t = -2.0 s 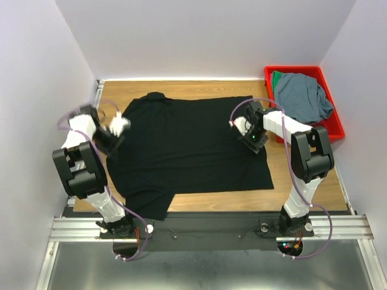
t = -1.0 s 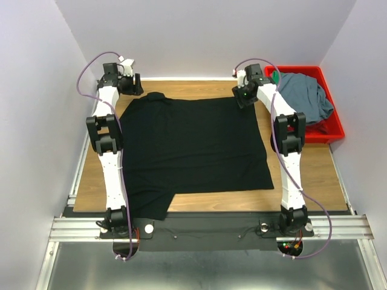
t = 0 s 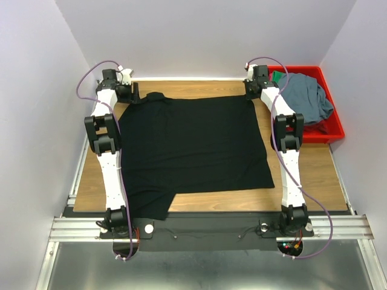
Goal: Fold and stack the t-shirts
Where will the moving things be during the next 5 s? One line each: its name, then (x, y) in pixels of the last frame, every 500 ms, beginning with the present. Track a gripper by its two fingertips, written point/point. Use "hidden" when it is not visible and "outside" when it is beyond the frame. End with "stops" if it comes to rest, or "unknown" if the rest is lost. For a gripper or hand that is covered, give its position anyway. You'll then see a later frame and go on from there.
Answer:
black t-shirt: (186, 148) (186, 148) (186, 148) (186, 148) (186, 147) (186, 146) (186, 145) (186, 150) (185, 154) stops
robot's left gripper: (130, 101)/(140, 102) (134, 97)/(140, 98) (134, 98)/(140, 98) (135, 101)/(141, 100) (139, 95)/(139, 95) (136, 89)/(136, 89) (132, 90)/(132, 90) (129, 100)/(129, 100) (129, 119)/(129, 119) (120, 112)/(130, 121) (131, 91)/(142, 97)
robot's right gripper: (248, 97)/(248, 97) (247, 97)/(247, 97) (247, 97)/(247, 97) (249, 97)/(249, 97) (250, 97)/(250, 97) (253, 98)/(253, 98) (254, 93)/(254, 93) (255, 99)/(255, 99) (256, 113)/(256, 113) (250, 121)/(260, 116) (250, 101)/(259, 98)

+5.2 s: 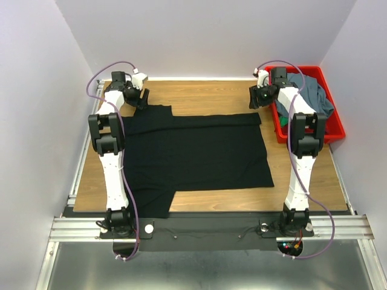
robot's left gripper: (136, 100)/(147, 105) (139, 104)/(144, 106) (144, 104)/(144, 104) (141, 96)/(141, 96) (141, 136)/(141, 136) (136, 146)/(139, 154) (143, 119)/(149, 127) (153, 128)/(157, 133) (166, 142)/(166, 142) (157, 123)/(162, 132) (154, 124)/(158, 130)
robot's right gripper: (250, 107)/(258, 104) (251, 117)/(258, 115) (255, 113)/(257, 112) (257, 112)/(257, 112) (260, 126)/(260, 126) (258, 135)/(264, 131) (255, 122)/(260, 118) (254, 124)/(259, 121) (254, 122)/(259, 120) (253, 122)/(258, 119) (252, 125)/(260, 121)

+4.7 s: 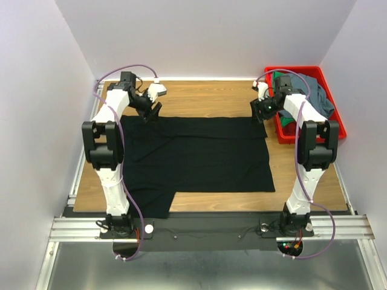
robot's left gripper: (153, 113)/(159, 122) (155, 127)/(158, 132) (157, 134)/(157, 135) (160, 137)/(162, 141) (162, 137)/(162, 137) (167, 149)/(168, 151) (127, 115)/(132, 119) (120, 121)/(127, 121) (125, 127)/(131, 126) (122, 120)/(122, 120) (115, 112)/(119, 111)
robot's right gripper: (252, 123)/(259, 119) (252, 125)/(260, 121) (253, 125)/(260, 121) (253, 125)/(260, 121) (253, 125)/(260, 121) (253, 125)/(260, 122) (252, 126)/(257, 122) (242, 132)/(246, 130) stops

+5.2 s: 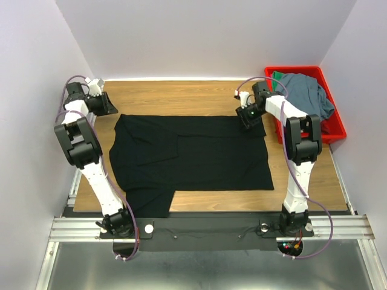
black t-shirt: (184, 157) (184, 157) (181, 146) (180, 137) (180, 137) (180, 137) (180, 137) (180, 137) (180, 137) (179, 137) (178, 143)
robot's left gripper: (113, 111)/(117, 111) (125, 120)/(128, 120) (125, 119)/(126, 119) (123, 103)/(131, 104) (101, 100)/(114, 109) (112, 136)/(120, 143) (113, 146)/(119, 153) (114, 157)/(117, 166) (122, 162)/(124, 171) (124, 167)/(124, 167) (119, 167)/(119, 167)
robot's right gripper: (240, 130)/(244, 128) (242, 122)/(244, 120) (243, 119)/(244, 118) (237, 109)/(246, 105) (251, 127)/(258, 121) (258, 167)/(262, 160) (260, 169)/(261, 168) (261, 168)/(261, 168) (261, 168)/(261, 168) (261, 168)/(261, 168) (268, 166)/(268, 166)

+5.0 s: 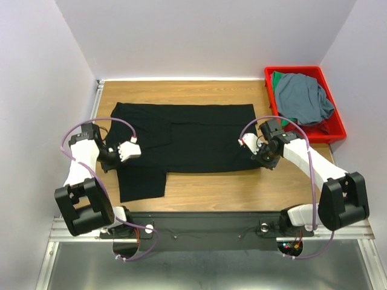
black t-shirt: (178, 143) (180, 133) (180, 129) stops
robot's left gripper: (119, 167)/(119, 167) (115, 140)/(115, 140) (119, 130)/(119, 130) (122, 128)/(122, 128) (125, 125)/(125, 125) (113, 121)/(120, 126) (107, 142)/(115, 145) (105, 139)/(113, 140) (103, 133)/(111, 133) (107, 137)/(113, 137) (111, 138)/(115, 138)
robot's right gripper: (268, 166)/(268, 166) (265, 151)/(265, 151) (263, 133)/(263, 133) (260, 127)/(260, 127) (260, 122)/(260, 122) (260, 118)/(267, 111) (254, 140)/(260, 138) (252, 141)/(256, 140) (250, 141)/(255, 140) (249, 137)/(256, 138) (253, 137)/(253, 137)

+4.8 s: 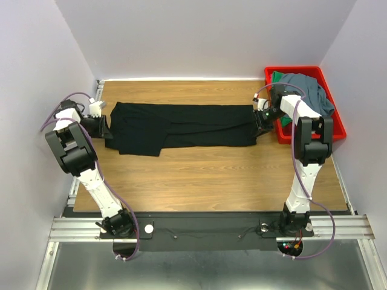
black t-shirt: (180, 127) (180, 127) (181, 131) (182, 135) stops
robot's left gripper: (111, 137)/(113, 137) (113, 139)/(113, 139) (112, 146)/(112, 146) (113, 156)/(113, 156) (101, 141)/(107, 144) (127, 170)/(131, 175) (129, 165)/(132, 168) (135, 135)/(135, 135) (142, 116)/(142, 116) (140, 108)/(146, 111) (142, 121)/(148, 123)
robot's right gripper: (252, 137)/(253, 137) (254, 137)/(254, 137) (264, 141)/(264, 141) (266, 150)/(266, 150) (262, 143)/(271, 141) (256, 139)/(260, 138) (252, 139)/(257, 139) (253, 139)/(257, 138) (254, 136)/(258, 135) stops

